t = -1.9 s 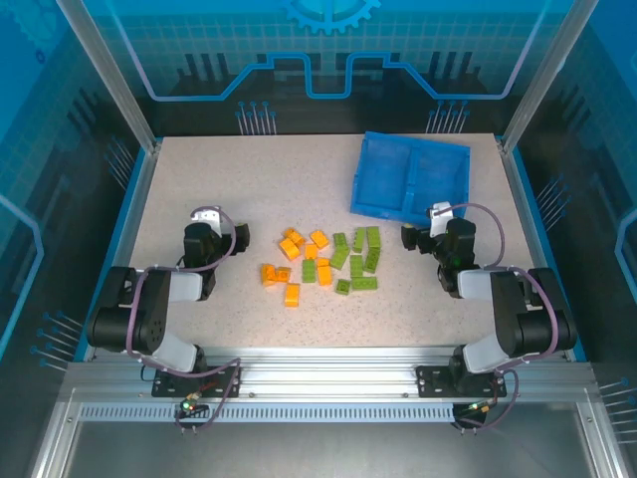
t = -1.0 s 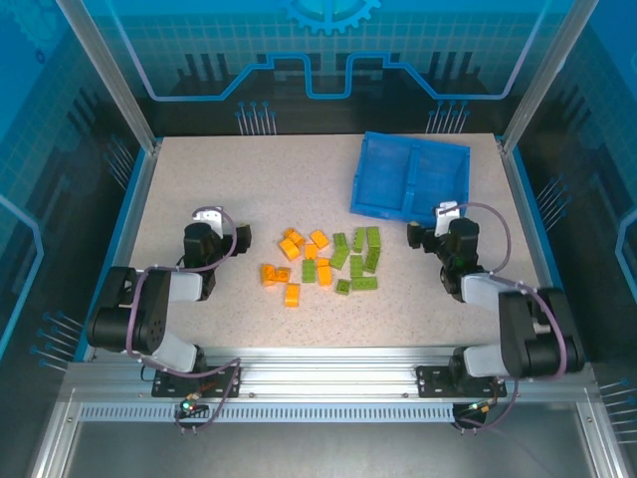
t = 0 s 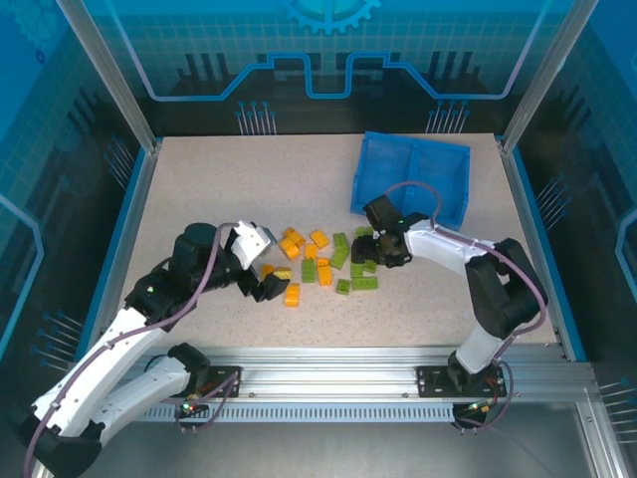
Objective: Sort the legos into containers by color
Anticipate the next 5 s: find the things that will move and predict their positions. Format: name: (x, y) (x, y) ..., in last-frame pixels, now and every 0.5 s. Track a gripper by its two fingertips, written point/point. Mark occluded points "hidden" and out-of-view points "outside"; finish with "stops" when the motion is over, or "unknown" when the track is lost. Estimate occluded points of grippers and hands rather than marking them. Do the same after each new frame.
green lego brick: (372, 259) (374, 260) (399, 234) (424, 208) hidden (424, 204) stops
robot's left gripper: (267, 239)/(290, 272) (263, 250)/(284, 285) (263, 251)/(283, 286) (260, 250)/(282, 286) (261, 250)/(283, 285) (264, 252)/(285, 286) (267, 255)/(286, 289) (267, 255)/(287, 289) (267, 253)/(287, 288) (261, 247)/(286, 276) (254, 232)/(288, 243)
robot's right gripper: (359, 257)/(384, 259) (369, 258)/(380, 259) (424, 187)/(435, 189) (433, 186)/(444, 189) (435, 183)/(450, 189) (360, 228)/(377, 230) (352, 238)/(366, 239) (362, 231)/(367, 231) (438, 171)/(443, 173) (430, 184)/(440, 188) (434, 170)/(451, 179)

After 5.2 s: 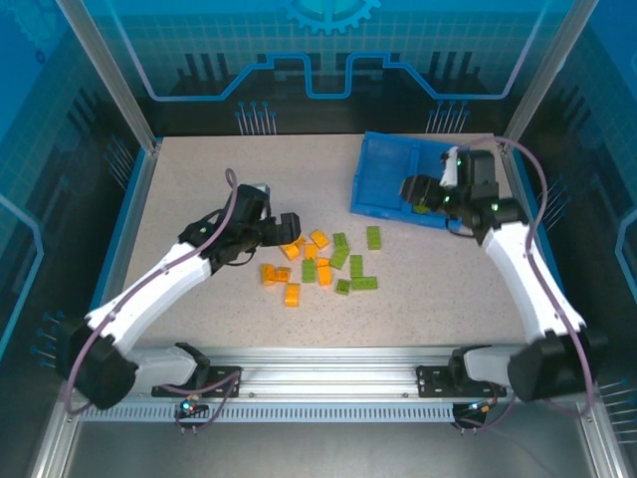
orange rounded lego brick: (289, 249) (289, 249) (288, 249) (284, 250) (280, 252) hidden hidden hidden (381, 183) stops
robot's left gripper: (257, 228)/(292, 225) (270, 257)/(294, 243) (273, 254)/(294, 241) (277, 252)/(295, 242) (275, 254)/(284, 249) (350, 191)/(361, 191) (377, 188)/(387, 189) (377, 181)/(395, 183) (328, 187)/(347, 194) (282, 256)/(296, 285) (285, 261)/(297, 303)
robot's right gripper: (407, 188)/(432, 195) (348, 265)/(378, 258) (348, 266)/(378, 259) (343, 264)/(375, 256) (344, 263)/(377, 256) (378, 242)/(415, 244) (403, 254)/(440, 260) (407, 258)/(444, 264) (378, 257)/(415, 257) (365, 240)/(390, 239) (367, 241)/(376, 240)

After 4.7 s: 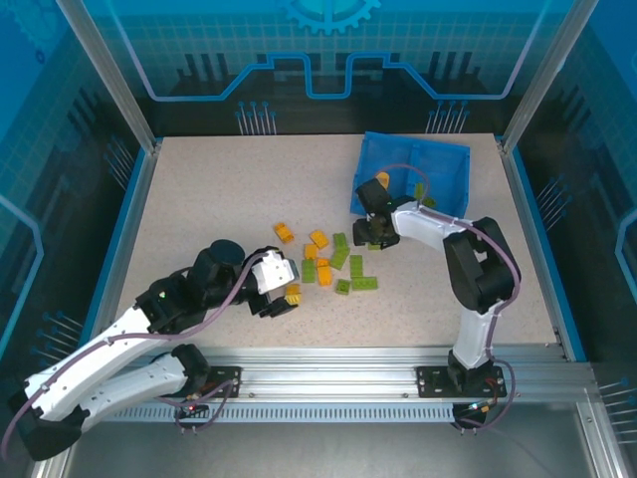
green lego brick: (373, 238) (377, 238) (427, 185) (436, 191) (446, 196) stops
robot's left gripper: (288, 261)/(299, 294) (282, 259)/(296, 301) (270, 247)/(289, 288) (269, 247)/(288, 288) (271, 240)/(295, 274) (284, 237)/(317, 235) (272, 234)/(296, 220) (277, 234)/(292, 226) (285, 235)/(293, 231) (369, 181)/(379, 183) (380, 186)/(392, 190)
robot's right gripper: (362, 238)/(382, 236) (371, 241)/(380, 241) (423, 190)/(433, 192) (430, 187)/(441, 190) (430, 182)/(445, 187) (371, 219)/(396, 217) (346, 267)/(374, 256) (347, 267)/(376, 257) (347, 267)/(377, 257) (364, 247)/(399, 241) (381, 253)/(416, 248)

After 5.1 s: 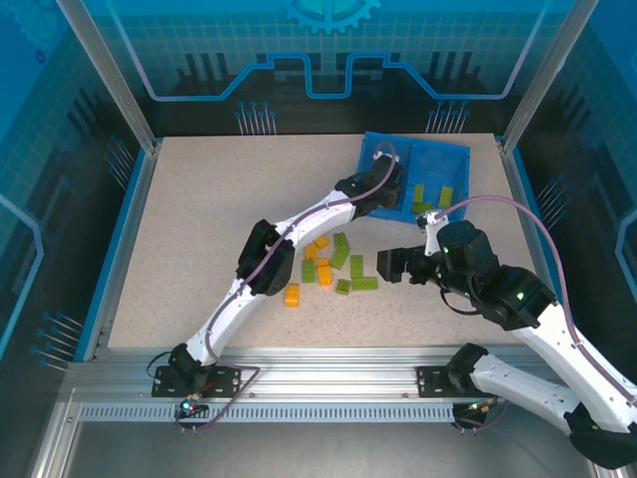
green lego brick: (340, 243) hidden hidden hidden (348, 236) (355, 226) hidden hidden hidden hidden (429, 191)
robot's left gripper: (378, 187)/(392, 191) (355, 183)/(370, 185) (280, 234)/(297, 259) (275, 264)/(289, 305) (275, 264)/(288, 305) (267, 255)/(285, 295) (263, 249)/(284, 287) (260, 242)/(286, 274) (265, 231)/(300, 225) (298, 241)/(324, 228) (309, 243)/(324, 236)
robot's right gripper: (381, 254)/(417, 249) (376, 254)/(412, 250) (340, 253)/(375, 249) (334, 247)/(353, 244) (339, 244)/(349, 243) (387, 207)/(398, 208) (429, 200)/(438, 202) (426, 191)/(440, 196) (399, 205)/(424, 207) (350, 277)/(379, 269) (353, 274)/(383, 267)

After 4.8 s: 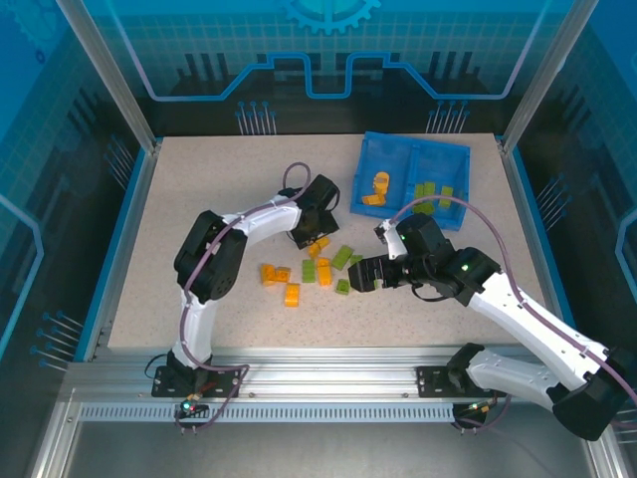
green lego brick: (341, 258) (341, 258) (341, 258) (341, 258) (341, 258) (341, 258) (341, 258) (342, 259) (342, 259) (344, 255) (350, 233)
orange lego brick: (320, 239) hidden hidden hidden hidden hidden (388, 196) stops
robot's left gripper: (307, 241)/(327, 231) (311, 242)/(320, 239) (332, 201)/(342, 200) (373, 168)/(383, 170) (376, 180)/(392, 185) (374, 176)/(394, 183) (309, 216)/(329, 232) (277, 260)/(295, 300) (284, 267)/(295, 308) (282, 267)/(293, 309) (280, 263)/(292, 304)
robot's right gripper: (352, 275)/(382, 267) (353, 273)/(384, 267) (363, 266)/(395, 262) (378, 261)/(411, 260) (379, 261)/(413, 260) (380, 258)/(415, 258) (363, 260)/(399, 255) (341, 253)/(368, 252) (336, 252)/(354, 252) (339, 251)/(348, 251) (354, 209)/(364, 208)

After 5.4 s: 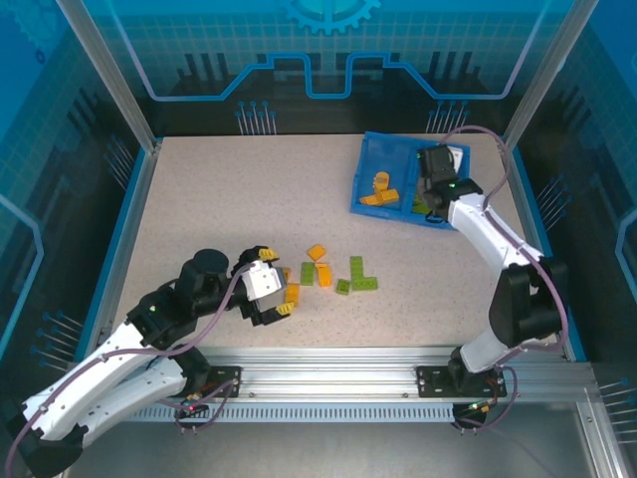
orange lego brick: hidden hidden (268, 275) (268, 275) (268, 275) (269, 270) (272, 261) hidden hidden hidden (388, 201)
robot's left gripper: (278, 260)/(292, 301) (276, 258)/(291, 299) (276, 256)/(292, 296) (267, 242)/(300, 256) (244, 264)/(275, 248) (257, 280)/(275, 270) (263, 271)/(272, 265) (339, 186)/(349, 185) (378, 173)/(389, 174) (378, 173)/(395, 176) (322, 178)/(342, 189)
robot's right gripper: (434, 185)/(444, 187) (437, 183)/(445, 185) (438, 181)/(452, 186) (413, 187)/(437, 195) (342, 252)/(368, 247) (331, 261)/(359, 254) (329, 265)/(357, 257) (356, 244)/(389, 238) (382, 255)/(417, 253) (386, 256)/(422, 254) (364, 259)/(401, 255)

